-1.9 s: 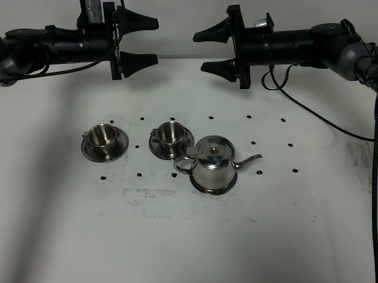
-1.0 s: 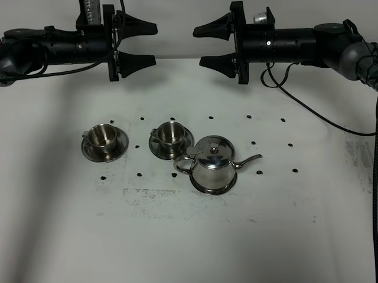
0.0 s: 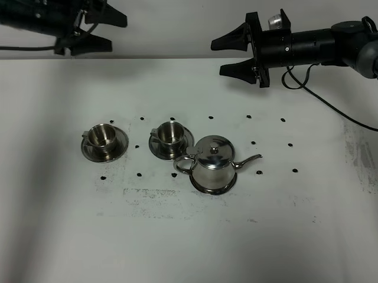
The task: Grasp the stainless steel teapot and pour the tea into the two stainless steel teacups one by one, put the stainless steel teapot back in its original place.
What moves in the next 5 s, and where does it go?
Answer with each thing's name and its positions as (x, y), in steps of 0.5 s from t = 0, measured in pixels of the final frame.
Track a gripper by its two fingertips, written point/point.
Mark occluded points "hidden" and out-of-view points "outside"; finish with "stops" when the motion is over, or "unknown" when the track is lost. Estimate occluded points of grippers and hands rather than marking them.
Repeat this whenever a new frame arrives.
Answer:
right gripper: (211, 45)/(220, 70) (211, 47)/(221, 72) (212, 45)/(221, 70) (212, 46)/(221, 70) (212, 46)/(221, 70) (211, 46)/(220, 70) (211, 46)/(220, 70) (211, 46)/(220, 70) (211, 37)/(221, 60) (209, 31)/(226, 45) (210, 50)/(212, 31)

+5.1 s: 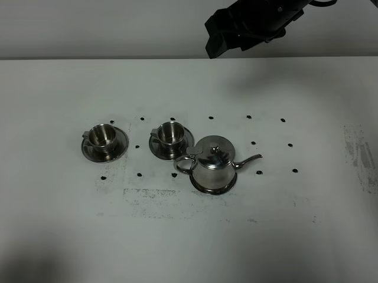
right gripper: (210, 53)/(209, 28) (226, 54)/(221, 31) (212, 94)/(215, 68) (197, 121)/(206, 90) (182, 144)/(197, 110) (174, 160)/(193, 124) (170, 168)/(191, 131) (165, 173)/(186, 134) (160, 178)/(179, 136) (155, 179)/(172, 135) (162, 165)/(177, 123)

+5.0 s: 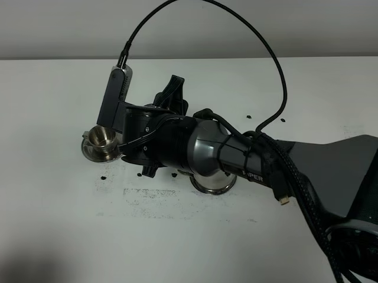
right gripper: (161, 165)/(176, 122) (172, 169)/(187, 128) (176, 174)/(192, 133) (170, 185)/(187, 142) (167, 196)/(184, 152) (164, 205)/(183, 161) (162, 206)/(183, 162) (161, 202)/(184, 159) (163, 202)/(188, 161) (167, 206)/(195, 168) (171, 210)/(200, 172)

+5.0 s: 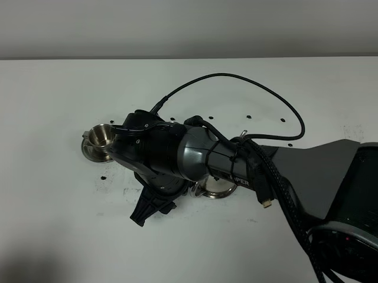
right gripper: (171, 210)/(201, 173) (171, 213)/(203, 178) (171, 215)/(205, 180) (173, 215)/(207, 182) (189, 218)/(221, 184) (197, 222)/(228, 187) (177, 221)/(210, 186) (168, 221)/(201, 186) (179, 225)/(211, 189) (192, 227)/(222, 191) (177, 225)/(208, 190)

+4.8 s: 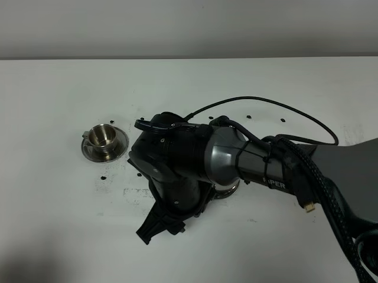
right gripper: (182, 230)/(213, 194) (169, 217)/(201, 183) (185, 213)/(216, 179) (196, 211)/(227, 177) (195, 215)/(227, 181) (194, 218)/(227, 185) (214, 213)/(250, 185) (217, 215)/(256, 191) (207, 222)/(246, 198) (224, 209)/(264, 190) (225, 209)/(266, 190)

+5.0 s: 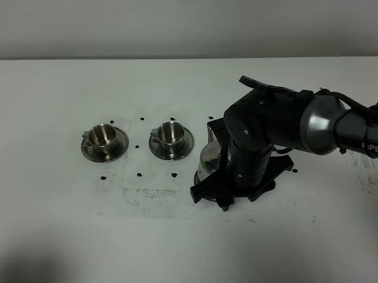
right gripper: (226, 209)/(266, 190) (227, 205)/(267, 186) (225, 198)/(264, 180) (222, 193)/(261, 176) (221, 193)/(260, 176) (220, 193)/(260, 176) (220, 193)/(260, 176) (220, 193)/(260, 176) (222, 192)/(257, 177) (229, 188)/(245, 181) (229, 188)/(240, 183)

